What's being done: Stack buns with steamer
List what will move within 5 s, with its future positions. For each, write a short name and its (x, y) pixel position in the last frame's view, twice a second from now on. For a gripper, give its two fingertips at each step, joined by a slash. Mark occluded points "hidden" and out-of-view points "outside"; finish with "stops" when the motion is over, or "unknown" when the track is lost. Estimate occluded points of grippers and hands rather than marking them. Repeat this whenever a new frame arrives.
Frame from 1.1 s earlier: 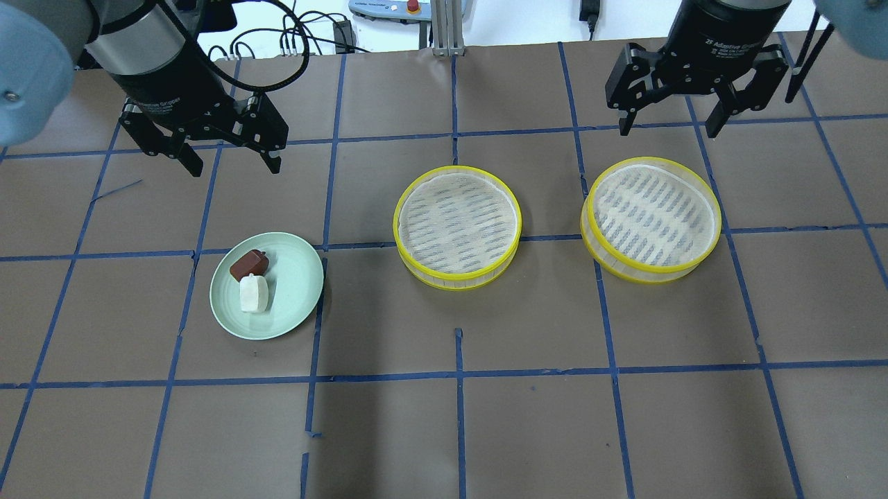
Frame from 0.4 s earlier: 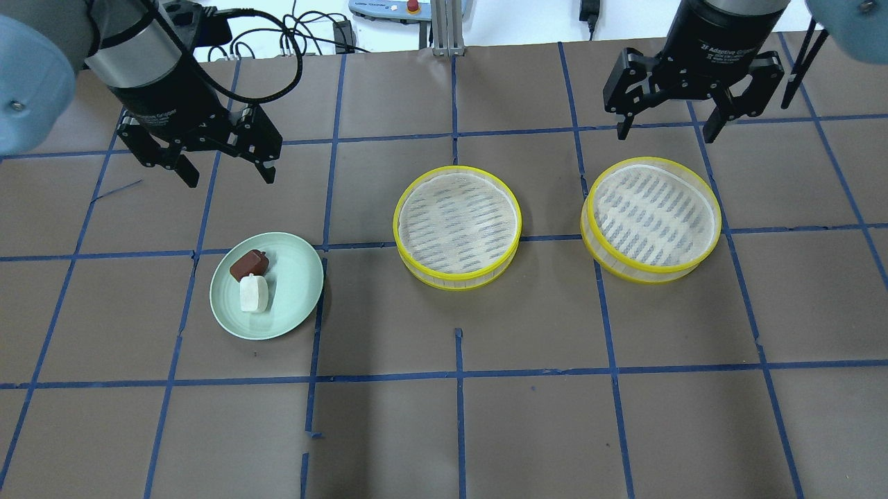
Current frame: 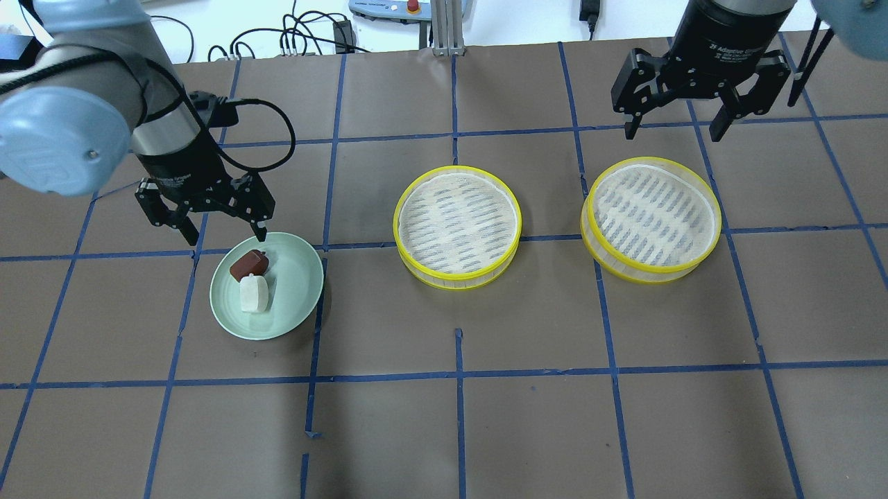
white bun: (254, 294) (254, 294) (254, 294) (265, 279) (328, 240) (426, 220) (470, 226) (490, 231) (490, 231) (490, 231) hidden
yellow-rimmed steamer tray: (652, 219) (652, 219) (652, 219) (652, 219) (652, 219) (652, 219) (652, 219) (654, 215) (649, 203) (584, 162) (526, 180)
robot's left gripper: (199, 243)/(262, 238) (214, 278)/(266, 276) (237, 299)/(279, 294) (256, 285)/(264, 284) (323, 244)/(327, 243) (427, 223)/(434, 216) (434, 228)/(460, 199) (382, 230)/(426, 203) (287, 239)/(336, 235) (233, 247)/(276, 255) (245, 269)/(274, 279)
robot's right gripper: (631, 135)/(709, 137) (673, 155)/(743, 154) (688, 158)/(748, 157) (687, 166)/(742, 164) (681, 185)/(734, 181) (693, 207)/(743, 204) (694, 215)/(734, 213) (714, 212)/(719, 212) (715, 186)/(719, 186) (649, 163)/(654, 163) (564, 179)/(568, 180)

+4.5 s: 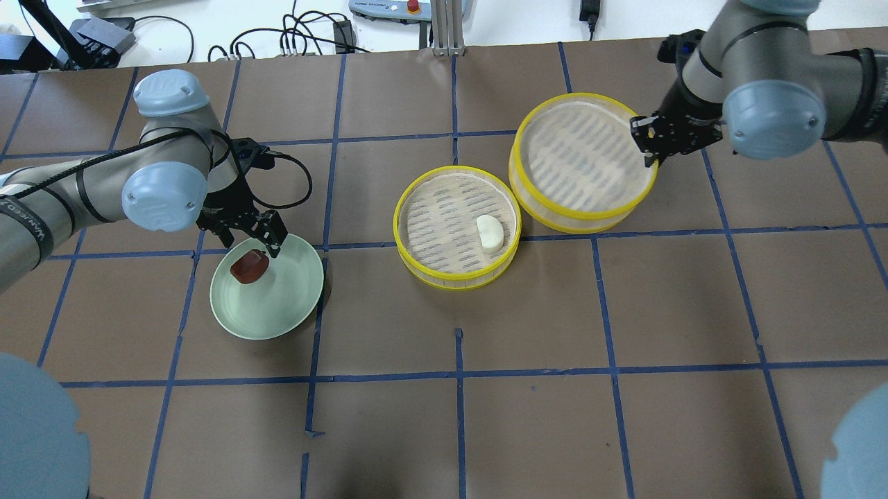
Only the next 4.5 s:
brown bun: (248, 266) (250, 263) (252, 258) (291, 229) (358, 195) (404, 192) (438, 223) stops
yellow-rimmed steamer tray: (584, 162) (526, 180) (469, 197) (461, 204) stops
robot's left gripper: (233, 247)/(276, 255) (245, 269)/(274, 279) (256, 261)/(261, 262) (291, 234)/(295, 232) (365, 196)/(368, 192) (400, 202)/(415, 177) (386, 209)/(416, 162) (316, 181)/(364, 146) (233, 136)/(302, 121) (215, 179)/(288, 166)
robot's right gripper: (649, 163)/(654, 163) (564, 179)/(568, 180) (536, 203)/(540, 204) (527, 210)/(532, 210) (523, 213)/(528, 214) (521, 216)/(527, 217) (517, 199)/(557, 204) (585, 155)/(650, 159) (617, 143)/(695, 142) (628, 146)/(708, 142)

